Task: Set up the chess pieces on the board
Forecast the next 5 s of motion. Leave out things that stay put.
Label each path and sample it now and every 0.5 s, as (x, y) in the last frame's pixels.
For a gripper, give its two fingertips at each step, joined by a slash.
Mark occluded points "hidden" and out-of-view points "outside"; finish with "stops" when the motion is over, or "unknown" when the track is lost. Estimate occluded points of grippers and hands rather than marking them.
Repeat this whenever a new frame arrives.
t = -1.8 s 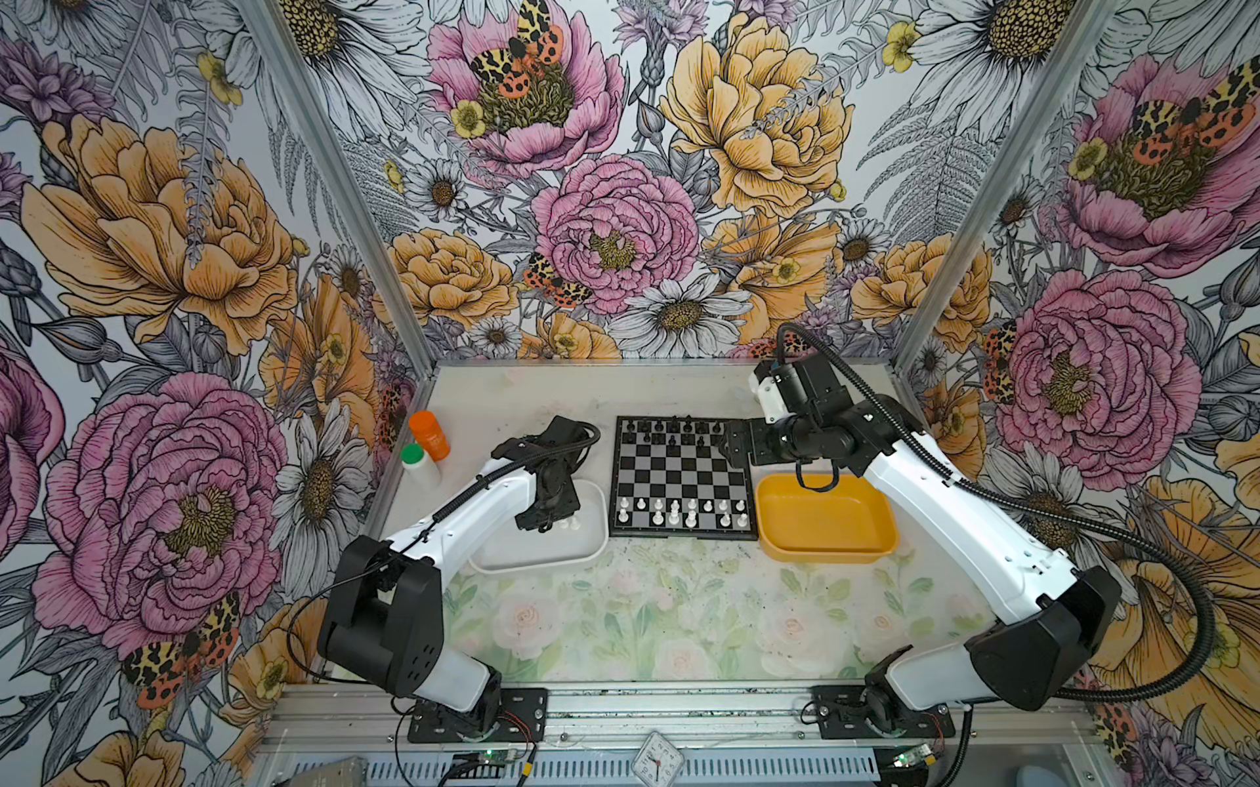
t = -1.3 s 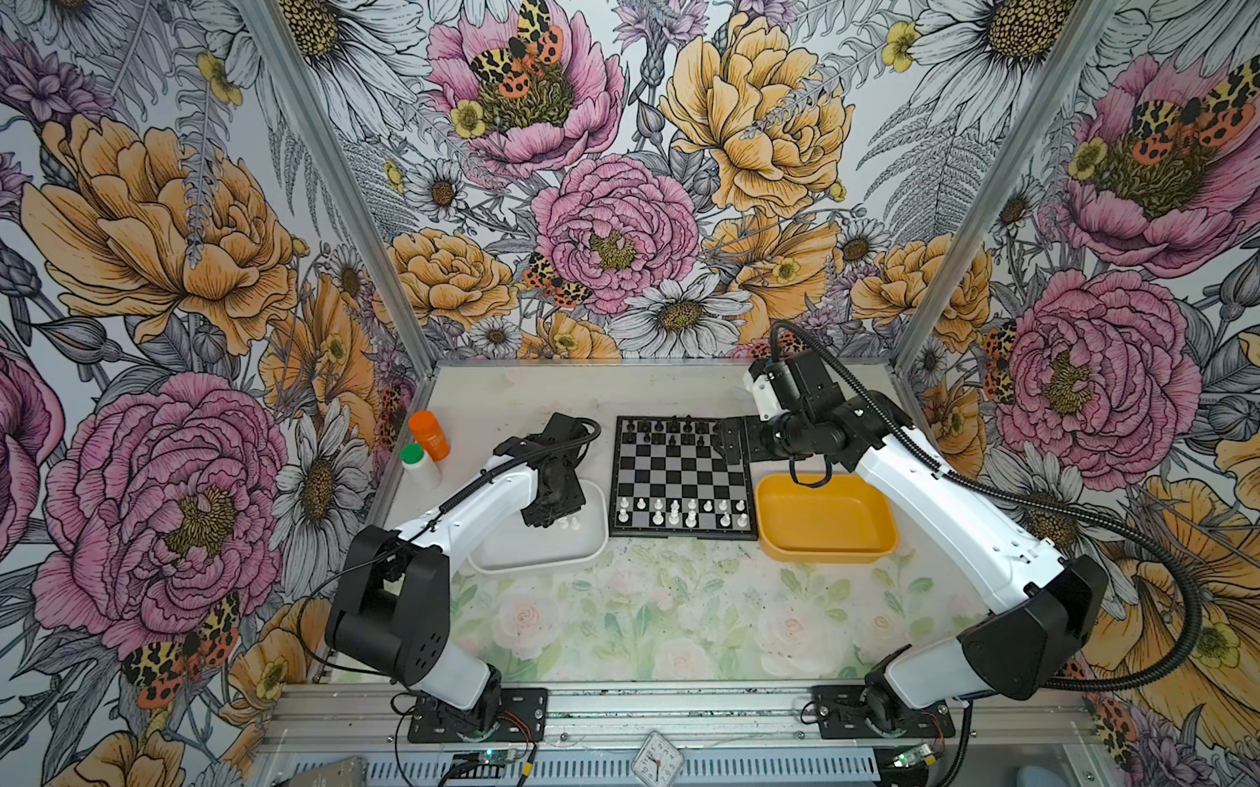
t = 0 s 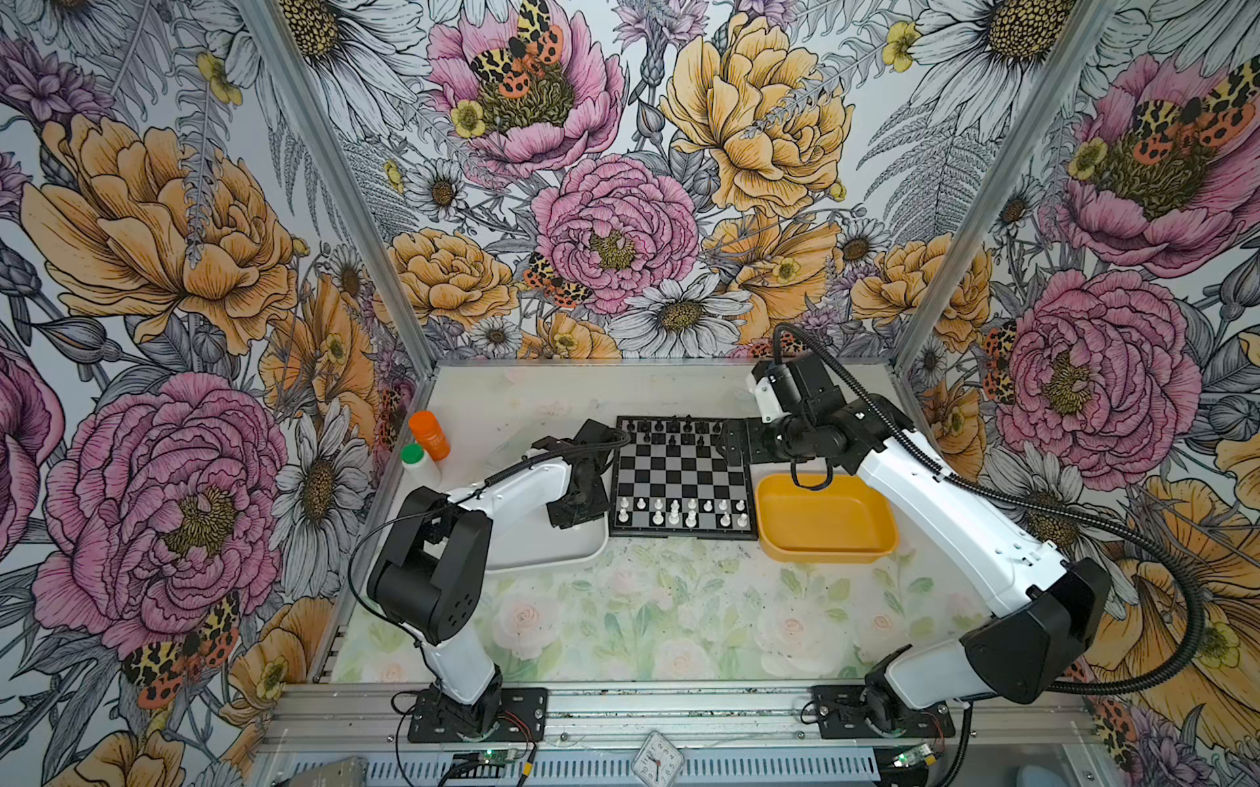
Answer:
left gripper: (569, 525)/(585, 521) (568, 525)/(584, 521) (567, 525)/(583, 521) (569, 525)/(580, 522) (571, 524)/(577, 522) (572, 515)/(578, 513) (609, 491)/(615, 489) (657, 475)/(663, 473) (708, 497)/(714, 497) (717, 506)/(723, 506) (719, 509)/(724, 509)
right gripper: (719, 449)/(719, 435) (719, 449)/(719, 435) (719, 449)/(719, 435) (719, 449)/(719, 435) (719, 449)/(719, 435) (719, 449)/(719, 435) (733, 461)/(733, 447) (752, 479)/(752, 464) (774, 504)/(774, 488) (795, 519)/(795, 503) (802, 523)/(802, 509)

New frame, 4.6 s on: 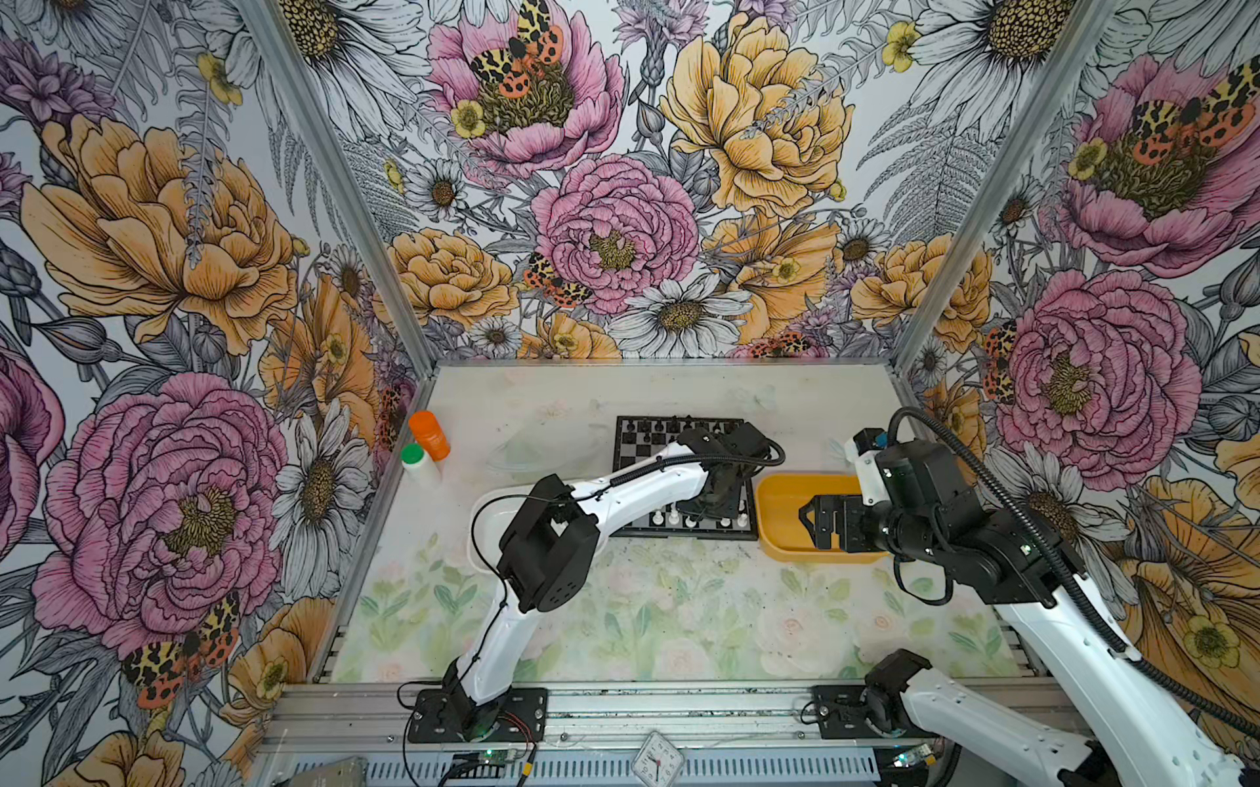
left gripper: (719, 508)/(724, 508) (719, 509)/(724, 509) (719, 510)/(724, 510) (717, 508)/(730, 508) (651, 476)/(669, 475) (580, 492)/(599, 489) (545, 525)/(563, 518) stops
right gripper: (799, 521)/(799, 506) (803, 523)/(803, 509) (803, 523)/(803, 510) (803, 523)/(803, 510) (778, 510)/(778, 496) (739, 491)/(739, 476) (707, 474)/(707, 458) stops

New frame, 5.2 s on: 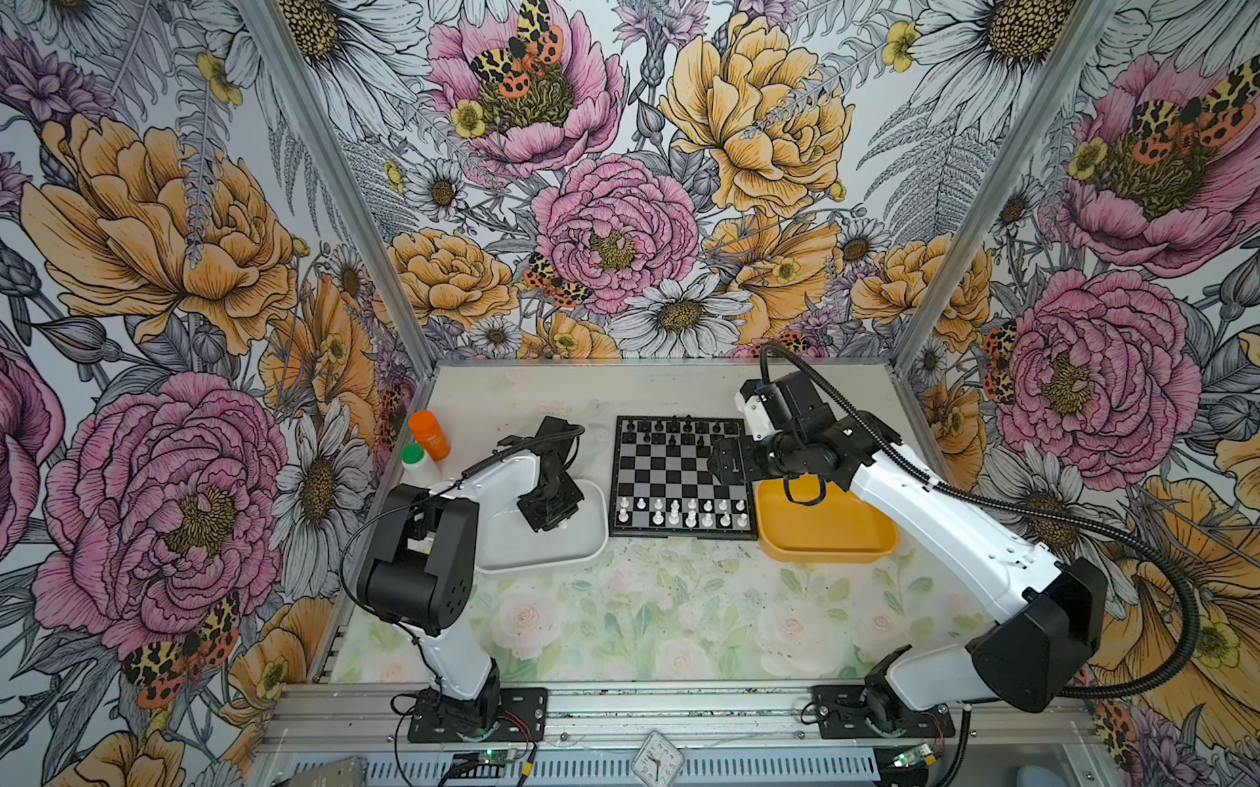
left gripper: (555, 525)/(567, 517) (557, 523)/(565, 517) (555, 517)/(568, 509) (555, 519)/(573, 509) (562, 525)/(580, 515) (559, 532)/(579, 522) (560, 534)/(578, 525) (563, 534)/(575, 526) (565, 533)/(573, 527) (572, 509)/(580, 504) (595, 499)/(602, 496)

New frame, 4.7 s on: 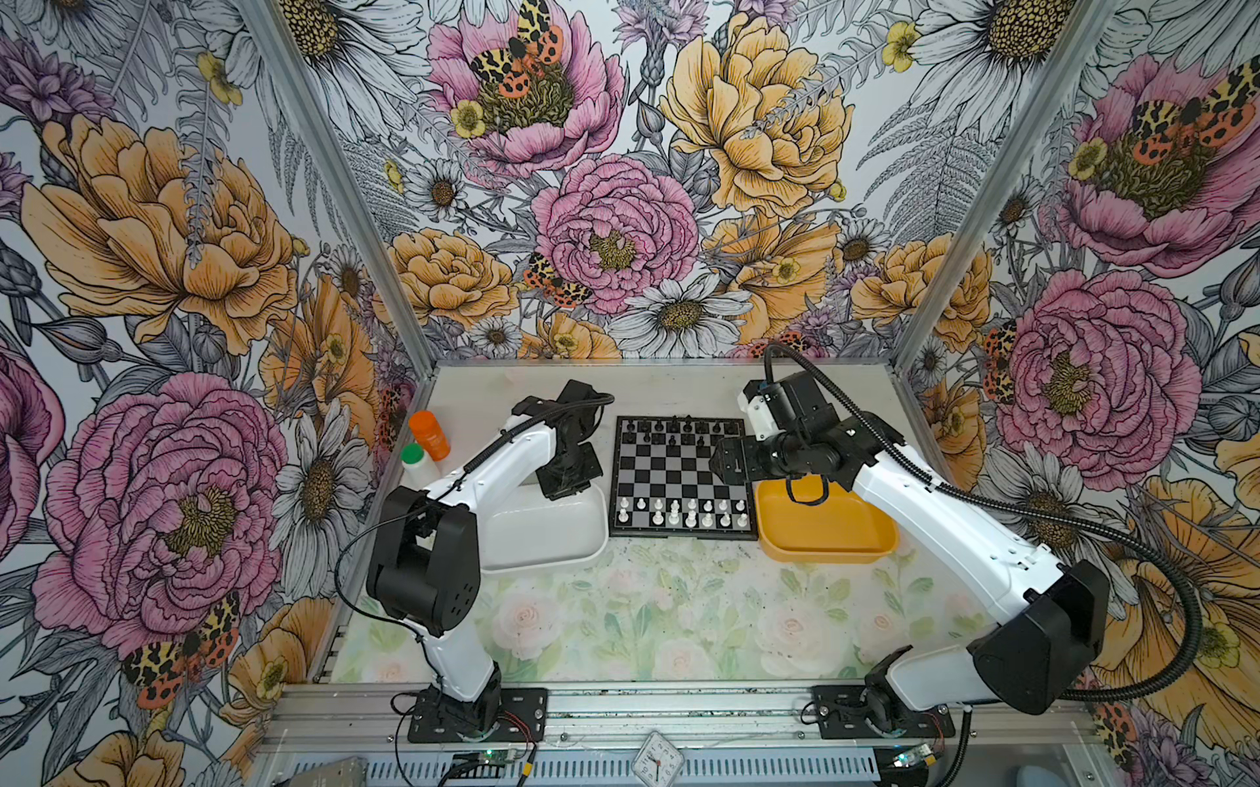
left gripper: (577, 494)/(585, 490) (606, 502)/(614, 500) (636, 510)/(644, 510) (636, 515)/(644, 515) (636, 515)/(644, 515) (632, 515)/(648, 515) (608, 469)/(627, 467) (584, 423)/(607, 419) (533, 424)/(562, 419) (452, 476)/(509, 460) (433, 491)/(501, 468)
right gripper: (711, 468)/(711, 453) (724, 476)/(724, 460) (736, 484)/(736, 468) (740, 486)/(740, 470) (740, 486)/(740, 470) (740, 486)/(740, 470) (744, 478)/(744, 463) (748, 471)/(748, 455) (769, 458)/(769, 443) (810, 482)/(811, 464) (817, 498)/(820, 478)

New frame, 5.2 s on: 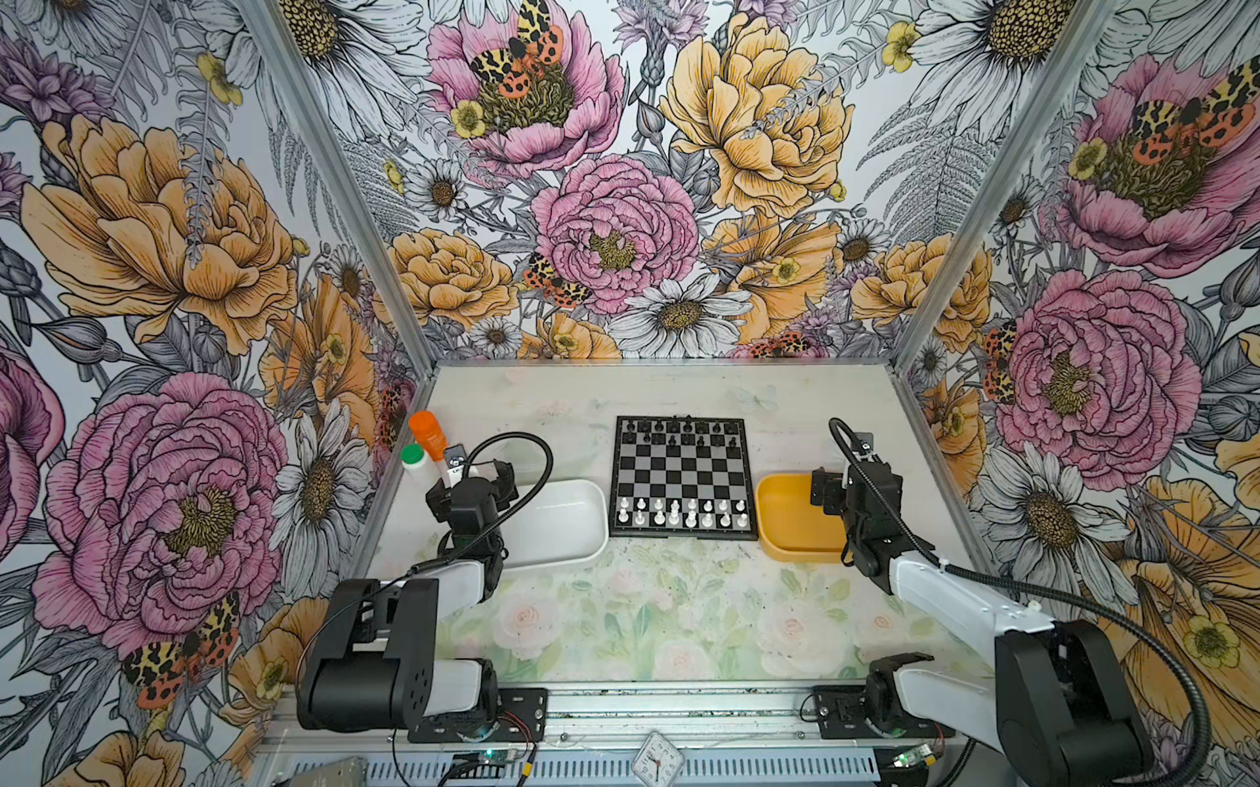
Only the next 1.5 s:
left gripper: (439, 490)/(504, 468) (444, 483)/(509, 464) (449, 477)/(513, 459) (455, 470)/(518, 454)

